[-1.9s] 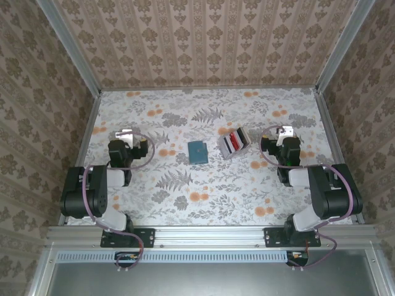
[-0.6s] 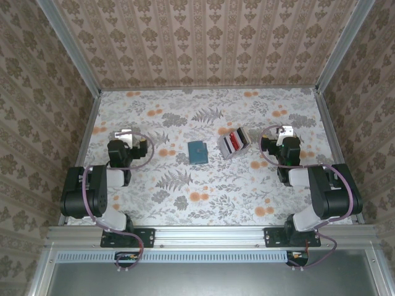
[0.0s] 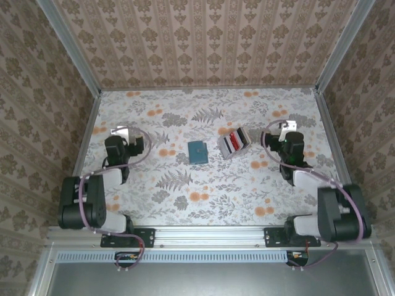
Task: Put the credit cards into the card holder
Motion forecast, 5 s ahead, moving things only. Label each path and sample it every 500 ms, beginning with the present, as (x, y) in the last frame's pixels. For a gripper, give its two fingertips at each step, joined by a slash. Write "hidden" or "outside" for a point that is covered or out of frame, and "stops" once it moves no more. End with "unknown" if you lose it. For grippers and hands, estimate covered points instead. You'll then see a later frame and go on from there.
teal card holder: (197, 152) (197, 152) (197, 152) (198, 152) (198, 153) (199, 153) (196, 151) (193, 140) (193, 134) (198, 135) (199, 141)
robot's left gripper: (115, 139)/(137, 138) (114, 117)/(135, 111) (150, 136)/(169, 130) (150, 137)/(166, 127) (156, 139)/(171, 130) (156, 138)/(171, 129) (160, 139)/(174, 130) (177, 132)/(187, 124) (182, 129)/(188, 123) (174, 128)/(179, 121) (169, 138)/(176, 131)
robot's right gripper: (267, 132)/(289, 132) (250, 122)/(269, 125) (203, 146)/(216, 141) (197, 146)/(205, 142) (195, 149)/(202, 145) (197, 151)/(200, 149) (197, 147)/(197, 147) (195, 129)/(195, 129) (192, 124)/(193, 124) (199, 113)/(199, 113) (191, 128)/(191, 128)

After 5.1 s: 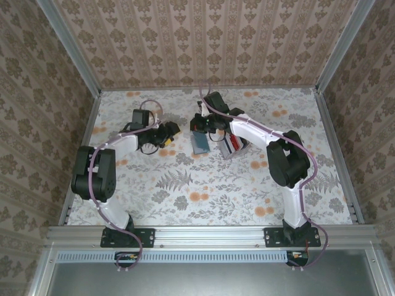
teal card holder: (199, 142) (185, 146) (177, 160) (186, 160) (190, 157) (191, 156) (189, 158) (190, 159) (193, 158) (196, 158) (197, 158)
robot's left gripper: (173, 139)/(180, 132) (167, 145)/(173, 137) (151, 149)/(158, 141) (157, 155)/(163, 147) (170, 156)/(176, 149) (171, 156)/(177, 149) (171, 159)/(176, 151) (170, 161)/(175, 152) (175, 161)/(180, 155) (178, 160)/(182, 155) (181, 156)/(182, 155)
robot's right gripper: (191, 128)/(191, 128) (180, 130)/(180, 130) (191, 147)/(191, 148) (201, 152)/(201, 152) (199, 141)/(200, 141) (194, 138)/(194, 138) (188, 141)/(188, 141) (188, 141)/(188, 141) (202, 141)/(202, 141) (206, 145)/(206, 145) (207, 146)/(207, 146)

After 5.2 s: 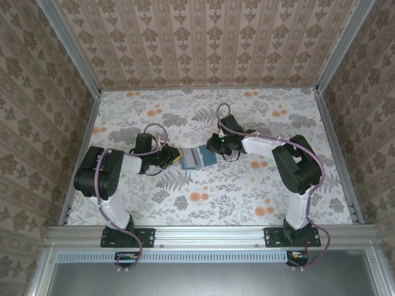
teal card holder: (198, 157) (195, 158) (193, 160) (191, 158) (190, 157) (190, 157) (190, 158) (189, 157) (188, 157) (185, 159) (184, 160)
robot's left gripper: (181, 155)/(181, 155) (177, 158)/(178, 157) (177, 157)/(178, 156) (177, 150)/(178, 149) (176, 150)/(177, 149) (174, 153)/(174, 152) (174, 151)/(174, 150) (172, 152)/(172, 152) stops
robot's right gripper: (208, 148)/(210, 149) (213, 131)/(220, 133) (185, 161)/(195, 161) (179, 159)/(190, 161) (180, 157)/(188, 159) (182, 154)/(192, 156) (179, 155)/(189, 158) (181, 151)/(190, 156) (181, 152)/(192, 156) (180, 158)/(193, 159) (176, 158)/(188, 158)

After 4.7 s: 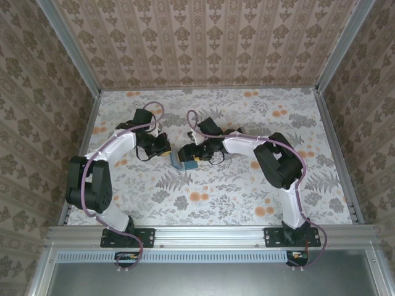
robot's right gripper: (179, 160)/(192, 159) (174, 158)/(185, 156) (174, 158)/(184, 156) (175, 159)/(186, 157) (174, 159)/(184, 157) (175, 160)/(185, 158) (179, 158)/(189, 157) (182, 154)/(194, 153) (172, 161)/(183, 158) stops

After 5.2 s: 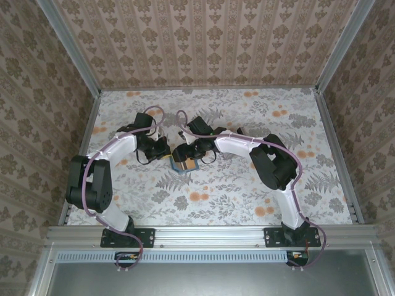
robot's left gripper: (170, 155)/(170, 155) (170, 155)/(170, 155) (170, 155)/(170, 155) (169, 156)/(170, 156) (168, 158)/(168, 158) (167, 160)/(167, 160) (167, 160)/(167, 160) (167, 160)/(167, 160) (167, 160)/(167, 160) (165, 164)/(165, 164) (165, 165)/(165, 164)
robot's right gripper: (174, 160)/(184, 158) (174, 161)/(185, 159) (174, 161)/(184, 159) (173, 161)/(184, 159) (180, 160)/(190, 159) (188, 154)/(198, 153) (170, 163)/(181, 160) (172, 167)/(181, 165) (176, 163)/(182, 162) (180, 161)/(189, 159) (190, 161)/(199, 158)

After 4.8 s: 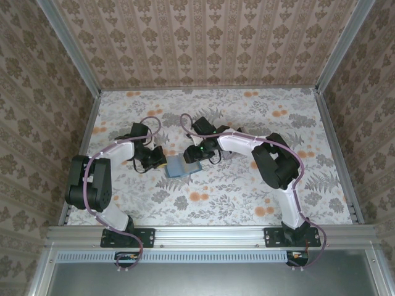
robot's left gripper: (165, 164)/(165, 164) (159, 167)/(166, 163) (153, 148)/(162, 144) (184, 134)/(193, 132) (207, 137)/(215, 136) (214, 141)/(221, 140) stops
robot's right gripper: (187, 160)/(197, 158) (191, 161)/(200, 158) (187, 155)/(197, 153) (225, 121)/(239, 121) (237, 133)/(252, 133) (236, 135)/(249, 135) (232, 133)/(244, 134) (241, 131)/(254, 132) (234, 135)/(246, 136) stops

